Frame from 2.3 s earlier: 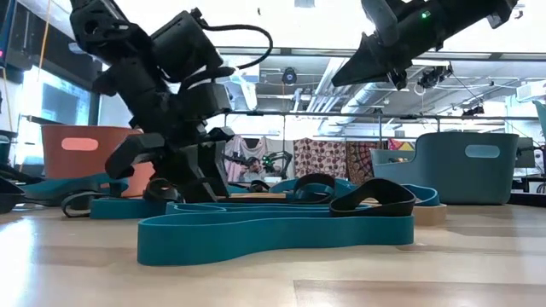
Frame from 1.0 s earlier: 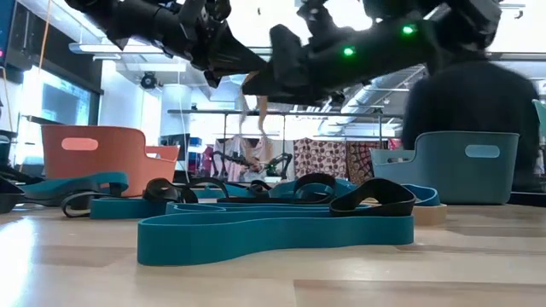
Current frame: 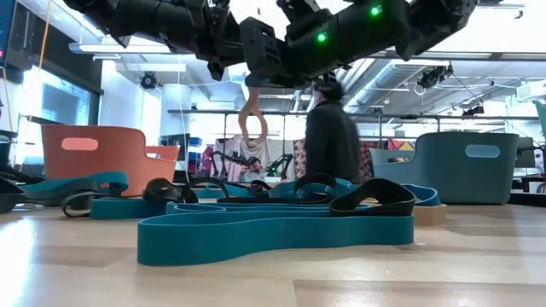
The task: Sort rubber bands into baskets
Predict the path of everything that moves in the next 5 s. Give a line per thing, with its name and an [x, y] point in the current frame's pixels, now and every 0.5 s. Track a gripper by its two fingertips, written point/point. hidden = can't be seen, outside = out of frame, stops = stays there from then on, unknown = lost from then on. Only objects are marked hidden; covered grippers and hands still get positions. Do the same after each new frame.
tan rubber band: [253, 115] [280, 98] [308, 82] [370, 82] [408, 122] hidden hidden hidden hidden hidden hidden
robot's left gripper: [271, 52]/[271, 50] [262, 53]/[262, 43] [252, 61]/[252, 50] [252, 66]/[251, 55] [251, 71]/[250, 61] [250, 74]/[249, 64] [250, 74]/[249, 64] [250, 74]/[249, 64] [250, 74]/[249, 64] [238, 81]/[237, 75] [235, 84]/[234, 79]
robot's right gripper: [248, 83]/[249, 84] [254, 90]/[254, 90] [288, 68]/[288, 68] [364, 69]/[364, 69] [400, 115]/[400, 115] [418, 152]/[418, 152] [420, 165]/[422, 164] [424, 156]/[432, 150] [356, 117]/[359, 117] [304, 137]/[306, 137] [283, 167]/[289, 166]

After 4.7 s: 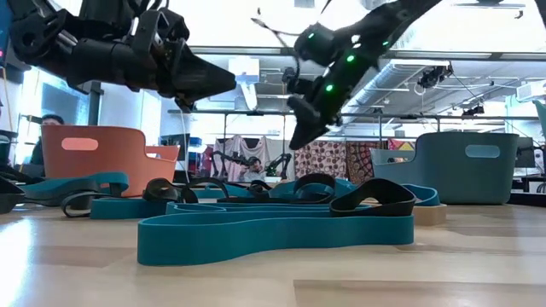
black rubber band: [271, 188] [271, 188] [272, 187] [275, 185] [276, 179] [270, 188] [270, 188] [270, 188] [270, 170] [267, 178] [264, 187]
tan rubber band: hidden hidden hidden hidden hidden [282, 187] [282, 187] [282, 184] [282, 153] [281, 164] [280, 175]
robot's right gripper: [291, 151]/[294, 151] [282, 171]/[288, 171] [284, 184]/[288, 184] [287, 182]/[287, 182] [277, 172]/[277, 172] [277, 173]/[283, 172] [278, 192]/[285, 189] [287, 192]/[287, 192] [282, 154]/[282, 154] [278, 149]/[278, 149] [283, 183]/[283, 183]

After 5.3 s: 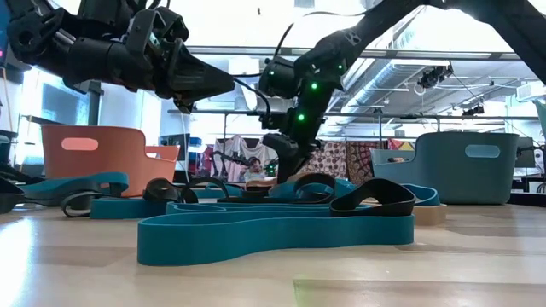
tan rubber band: [280, 182] [281, 182] [278, 177] [261, 160] [262, 152] [280, 147] [338, 118] [404, 102] hidden [416, 160] hidden
robot's right gripper: [281, 184]/[285, 182] [283, 182]/[284, 182] [278, 168]/[278, 168] [261, 155]/[262, 155] [257, 148]/[257, 148] [278, 146]/[278, 146] [339, 109]/[339, 109] [408, 99]/[408, 99] [429, 170]/[429, 170] [427, 162]/[427, 162] [414, 136]/[424, 131]

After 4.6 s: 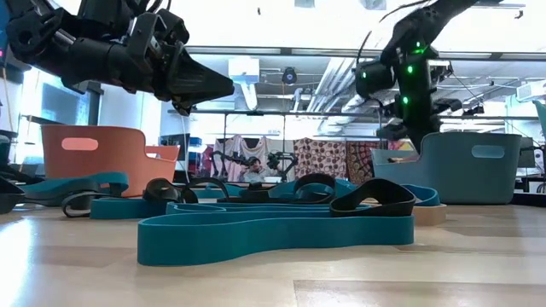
tan rubber band: hidden hidden hidden hidden hidden hidden hidden hidden hidden [315, 130] [365, 108]
robot's left gripper: [233, 89]/[232, 85] [233, 89]/[232, 85] [233, 90]/[232, 87] [235, 85]/[235, 85] [235, 84]/[235, 84] [235, 85]/[235, 85] [235, 84]/[235, 84] [235, 85]/[235, 85] [235, 85]/[235, 85] [250, 94]/[250, 94] [260, 88]/[260, 88]
robot's right gripper: [423, 156]/[423, 155] [413, 135]/[424, 130] [330, 111]/[331, 111] [303, 138]/[304, 138] [299, 164]/[310, 165] [295, 169]/[308, 171] [290, 179]/[301, 180] [297, 195]/[302, 195] [295, 171]/[295, 171] [318, 109]/[318, 109] [376, 86]/[376, 86]

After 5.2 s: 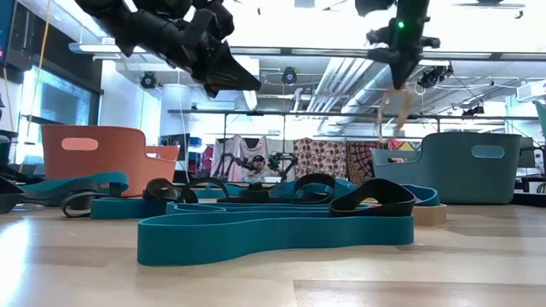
tan rubber band: [395, 111] [404, 160] [404, 161] [401, 162] [398, 163] [397, 161] [399, 159] [400, 160] hidden hidden hidden
robot's left gripper: [260, 86]/[260, 86] [254, 70]/[254, 70] [262, 71]/[262, 71] [263, 72]/[263, 72] [263, 72]/[263, 72] [263, 72]/[263, 72] [263, 75]/[263, 75] [263, 83]/[263, 83] [249, 120]/[249, 120] [227, 137]/[227, 137] [219, 148]/[219, 148]
robot's right gripper: [398, 91]/[398, 91] [433, 147]/[433, 147] [431, 153]/[431, 153] [439, 157]/[439, 156] [397, 157]/[398, 157] [404, 167]/[404, 167] [417, 161]/[417, 161] [401, 171]/[401, 171] [414, 155]/[414, 155] [393, 96]/[393, 96] [380, 56]/[380, 56]

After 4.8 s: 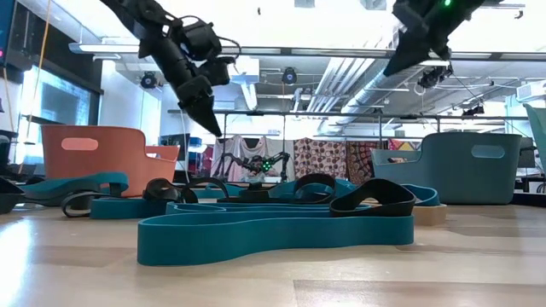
tan rubber band: hidden hidden hidden hidden hidden hidden [300, 89] [342, 86] [347, 79] [362, 72] [410, 75]
robot's left gripper: [220, 137]/[220, 137] [221, 164]/[221, 164] [216, 184]/[216, 185] [213, 192]/[213, 192] [218, 164]/[218, 164] [251, 109]/[251, 109] [312, 73]/[312, 73] [344, 63]/[344, 63] [345, 61]/[345, 61] [345, 59]/[346, 58] [344, 71]/[345, 63]
robot's right gripper: [384, 75]/[384, 75] [382, 47]/[382, 47] [378, 52]/[378, 52] [377, 54]/[377, 54] [377, 54]/[377, 54] [386, 69]/[386, 69] [388, 65]/[391, 65] [381, 70]/[389, 70] [354, 62]/[360, 65] [354, 66]/[355, 66] [370, 57]/[370, 57]

